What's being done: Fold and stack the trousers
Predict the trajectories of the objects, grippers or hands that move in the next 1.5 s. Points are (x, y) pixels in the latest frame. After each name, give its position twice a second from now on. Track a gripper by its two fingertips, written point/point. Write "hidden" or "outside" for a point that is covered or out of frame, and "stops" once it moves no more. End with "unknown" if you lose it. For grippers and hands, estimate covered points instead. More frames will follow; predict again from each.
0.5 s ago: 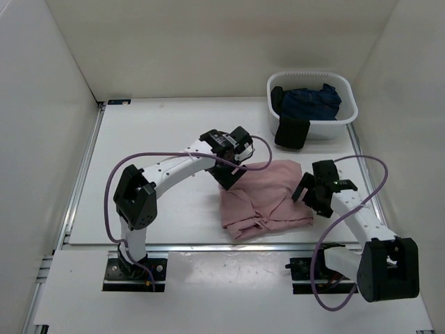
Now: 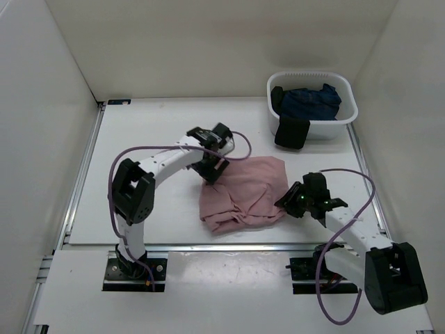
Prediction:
folded pink trousers: (243, 194) (235, 188) stops
robot's left gripper: (191, 170)/(208, 183) (149, 149)/(172, 156) (99, 170)/(124, 169) (85, 188)/(111, 182)
robot's right gripper: (276, 203)/(282, 207) (262, 187)/(279, 199) (323, 158)/(346, 175) (326, 157)/(350, 173)

